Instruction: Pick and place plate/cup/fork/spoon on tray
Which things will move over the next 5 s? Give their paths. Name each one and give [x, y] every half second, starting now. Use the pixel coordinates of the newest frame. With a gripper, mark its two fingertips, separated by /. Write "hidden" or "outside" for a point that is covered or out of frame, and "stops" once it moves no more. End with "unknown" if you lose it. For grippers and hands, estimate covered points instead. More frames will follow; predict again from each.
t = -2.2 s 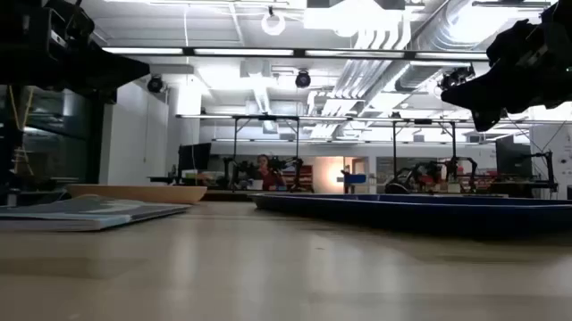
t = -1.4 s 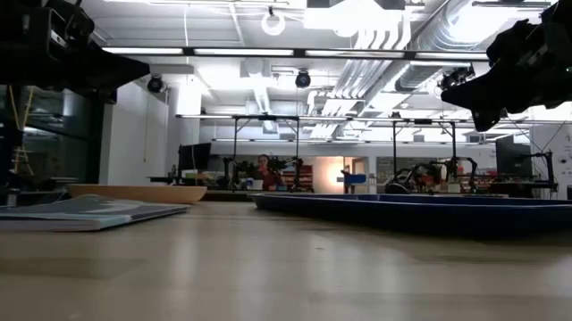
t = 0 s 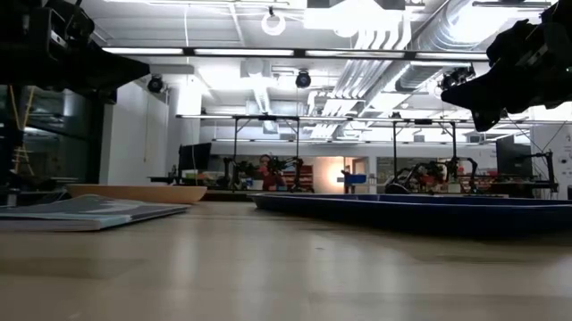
tan round plate: [137, 194] [137, 194] [137, 194] [137, 194] [137, 194] [137, 194] [137, 194] [137, 194] [138, 192] [164, 165] [251, 89]
left gripper: [149, 65]/[149, 72] [149, 67]/[149, 74] [149, 69]/[149, 76] [147, 40]/[148, 48] [177, 57]/[175, 63] [193, 112]/[190, 113] [184, 163]/[184, 159] [177, 204]/[180, 197] [178, 200]/[181, 195] [198, 168]/[199, 162] [267, 88]/[263, 81]

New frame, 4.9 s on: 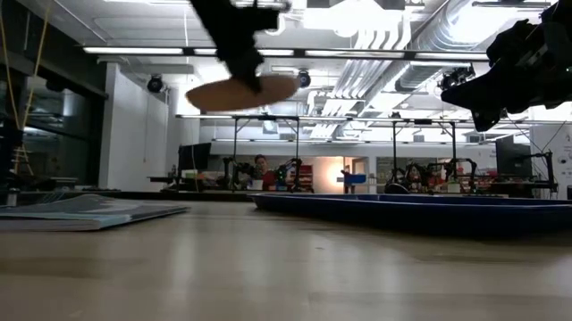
tan round plate: [242, 93] [288, 73] [351, 147] [353, 166] [355, 185] [350, 190] stops
left gripper: [258, 93]/[255, 86] [300, 68]/[297, 62] [359, 154]/[354, 148] [366, 174]/[361, 168] [374, 193]/[368, 187] [367, 177]/[361, 171] [365, 131]/[357, 126] [295, 35]/[296, 23] [219, 1]/[223, 0] [209, 0]/[214, 0] [209, 0]/[214, 0]
right gripper: [441, 94]/[442, 100] [441, 94]/[442, 100] [441, 94]/[442, 100] [441, 94]/[442, 100] [441, 94]/[442, 100] [441, 94]/[442, 100] [441, 94]/[442, 100] [441, 99]/[442, 105] [441, 100]/[442, 106] [440, 97]/[441, 103] [437, 67]/[438, 73]

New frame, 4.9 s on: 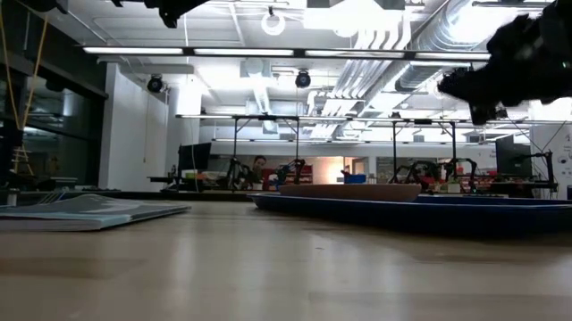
blue textured translucent cup: hidden hidden hidden hidden hidden hidden hidden hidden hidden [561, 30] [531, 68]
left gripper: [209, 0]/[214, 0] [209, 0]/[214, 0] [220, 0]/[223, 0] [220, 0]/[223, 0] [213, 0]/[217, 0] [222, 0]/[224, 0] [225, 0]/[227, 0] stops
right gripper: [438, 84]/[439, 90] [433, 0]/[437, 3] [521, 59]/[475, 56] [545, 11]/[523, 21] outside outside outside outside outside outside outside

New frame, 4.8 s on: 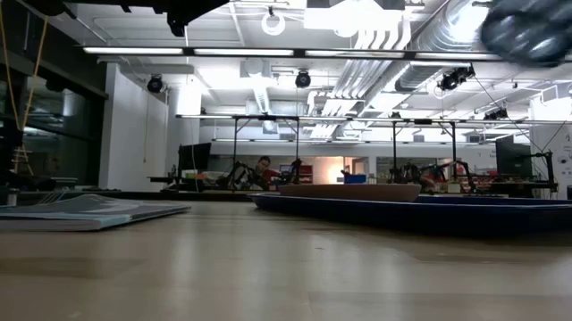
blue textured translucent cup: [528, 29] [535, 125] [540, 151] [540, 167] stops
left gripper: [230, 1]/[231, 0] [230, 1]/[231, 0] [230, 1]/[231, 0] [230, 1]/[231, 0] [230, 1]/[231, 0] [230, 1]/[230, 0] [231, 0]/[230, 1] [232, 0]/[230, 2] [240, 5]/[237, 17] [221, 33]/[222, 47] [98, 141]/[119, 136]
right gripper: outside [550, 104]/[533, 100] [560, 133]/[543, 128] [563, 153]/[544, 147] [547, 145]/[530, 142] [505, 109]/[495, 117] [439, 71]/[435, 83] [373, 32]/[376, 50] [371, 20]/[374, 38] [370, 12]/[373, 29] [371, 19]/[374, 33]

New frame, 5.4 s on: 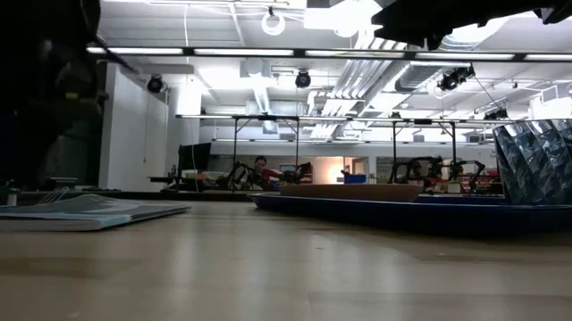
metal fork: [34, 203] [34, 203] [34, 203] [36, 205] [40, 207] [42, 200] [41, 185] [100, 123] [264, 65] [329, 93] [335, 197]
gray magazine: [85, 213] [85, 213] [85, 213] [93, 215] [105, 217] [113, 218] stops
left gripper: [2, 194]/[36, 189] [0, 211]/[22, 206] [6, 211]/[25, 207] [24, 212]/[36, 208] [42, 213]/[52, 209] [44, 207]/[54, 203] [26, 193]/[35, 190] [97, 119]/[102, 113] [214, 65]/[214, 59] outside [317, 26]/[313, 19]
right gripper: [371, 20]/[374, 34] [370, 27]/[374, 38] [370, 28]/[374, 40] [370, 30]/[374, 43] [370, 31]/[374, 44] [370, 31]/[374, 45] [370, 31]/[374, 45] [372, 24]/[374, 39] [372, 8]/[373, 21] [371, 9]/[368, 21] [374, 12]/[363, 35]

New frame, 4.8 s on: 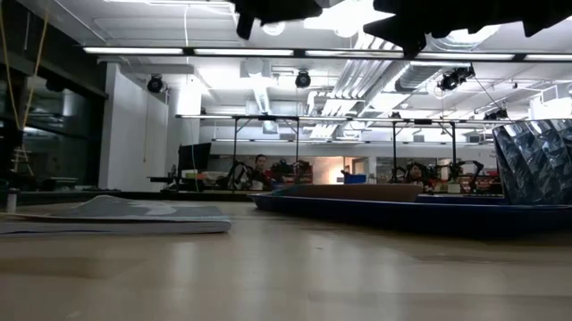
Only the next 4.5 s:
metal fork: [329, 196] [344, 198] [359, 199] [362, 200] [362, 200] [371, 201] [385, 200] [389, 169] [363, 86] [341, 64]
left gripper: [322, 12]/[316, 4] [309, 47]/[308, 40] [297, 82]/[299, 75] [278, 69]/[282, 63] [268, 63]/[273, 57] [267, 64]/[272, 57] [266, 63]/[271, 56] [264, 56]/[269, 49] [272, 52]/[276, 45] [290, 40]/[291, 35]
right gripper: [374, 5]/[363, 29] [375, 21]/[364, 44] [376, 37]/[365, 59] [386, 148]/[380, 150] [398, 200]/[388, 195] [400, 207]/[391, 203] [393, 202]/[389, 199] [378, 169]/[374, 165] [361, 89]/[356, 84] [341, 69]/[337, 63]

